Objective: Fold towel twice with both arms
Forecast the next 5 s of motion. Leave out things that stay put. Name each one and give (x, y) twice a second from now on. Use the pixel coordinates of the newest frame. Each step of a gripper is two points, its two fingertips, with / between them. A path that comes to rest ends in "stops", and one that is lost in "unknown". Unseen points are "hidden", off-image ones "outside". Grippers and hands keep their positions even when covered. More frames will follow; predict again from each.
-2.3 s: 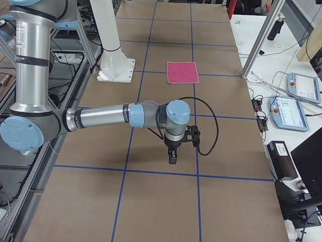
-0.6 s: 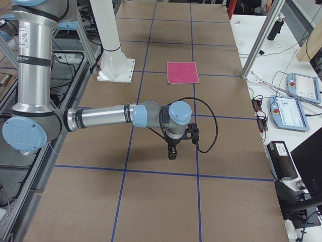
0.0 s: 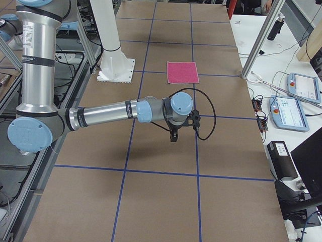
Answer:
robot's right gripper: (172, 122)/(172, 138) (178, 103)/(175, 116) (176, 84)/(171, 95) (169, 74)/(163, 83) (169, 75)/(163, 82) (171, 77)/(165, 84) (171, 78)/(166, 84) (171, 79)/(166, 85) (170, 80)/(167, 84) (169, 81)/(168, 84) (168, 81)/(168, 81)

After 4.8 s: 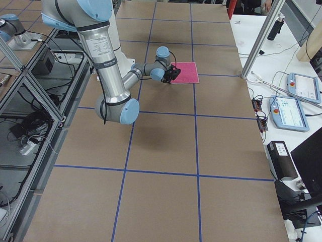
pink and grey towel: (183, 73) (181, 74) (179, 75) (178, 76) stops
robot's left gripper: outside/(179, 1) outside/(182, 1) (183, 1)/(187, 3) (185, 14)/(189, 16) (176, 35)/(182, 37) (167, 49)/(172, 52) (162, 54)/(167, 58) (160, 56)/(164, 60) (161, 60)/(164, 63) (162, 63)/(164, 65) (162, 63)/(164, 65)
robot's right gripper: (169, 82)/(169, 82) (167, 80)/(167, 80) (163, 80)/(163, 80) (161, 79)/(161, 79) stops

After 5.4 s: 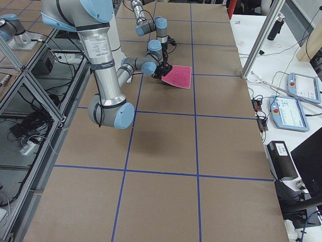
robot's left gripper: (163, 63)/(164, 64) (163, 63)/(164, 64) (163, 63)/(164, 64) (163, 63)/(163, 63) (159, 60)/(159, 60) (162, 58)/(162, 58) (173, 58)/(173, 58) (180, 59)/(180, 59) (183, 60)/(183, 60) (184, 60)/(184, 60) (183, 57)/(189, 59)
robot's right gripper: (160, 78)/(160, 78) (160, 79)/(160, 79) (160, 79)/(160, 79) (160, 78)/(160, 78) (159, 78)/(159, 78) (164, 75)/(164, 75) (173, 76)/(173, 76) (179, 77)/(179, 77) (183, 79)/(183, 79) (184, 80)/(184, 80) (190, 74)/(182, 81)

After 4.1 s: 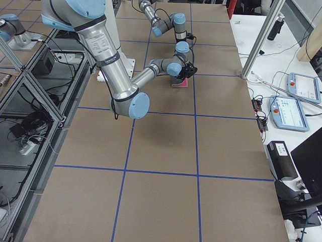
pink and grey towel: (179, 75) (179, 75) (179, 75) (179, 75) (179, 75) (179, 75) (178, 74) (177, 74) (173, 73) (169, 72) (165, 71)
robot's left gripper: (183, 60)/(183, 60) (184, 60)/(185, 60) (183, 56)/(190, 59) (186, 52)/(194, 53) (187, 51)/(195, 52) (187, 51)/(195, 52) (187, 51)/(194, 52) (187, 51)/(194, 52) (186, 51)/(194, 52) (186, 51)/(194, 52) (184, 51)/(192, 52)
robot's right gripper: (183, 79)/(183, 79) (184, 79)/(183, 80) (190, 74)/(182, 81) (186, 74)/(177, 81) (178, 79)/(170, 83) (175, 82)/(171, 84) (173, 83)/(173, 83) (169, 79)/(169, 79) (159, 73)/(159, 73) (153, 69)/(153, 69) (157, 66)/(152, 69)

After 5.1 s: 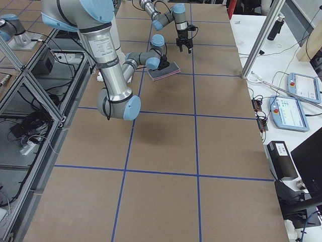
robot's left gripper: (182, 51)/(190, 52) (164, 56)/(170, 57) (151, 63)/(156, 65) (148, 65)/(153, 67) (148, 67)/(152, 69) (149, 69)/(152, 70) (149, 69)/(152, 70) (148, 70)/(151, 71) (149, 70)/(149, 70) (149, 69)/(149, 69) (151, 65)/(151, 65)
robot's right gripper: (160, 66)/(154, 70) (180, 70)/(170, 77) (186, 75)/(176, 82) stops

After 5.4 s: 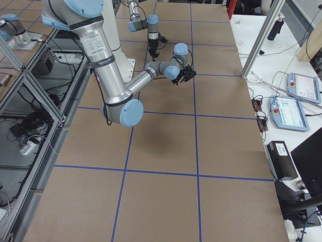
robot's left gripper: (154, 62)/(154, 62) (159, 60)/(159, 60) (158, 60)/(158, 60) (160, 59)/(160, 59) (164, 60)/(164, 60) (173, 62)/(173, 62) (180, 64)/(180, 64) (186, 66)/(186, 66) (190, 67)/(190, 67) (192, 69)/(192, 69) (193, 70)/(193, 70)
robot's right gripper: (187, 77)/(177, 84) (186, 77)/(177, 84) (186, 77)/(177, 84) (186, 77)/(177, 84) (186, 77)/(177, 84) (187, 77)/(177, 84) (187, 78)/(178, 85) (192, 82)/(183, 90) (193, 86)/(183, 93) (193, 88)/(184, 96) (194, 89)/(184, 97)

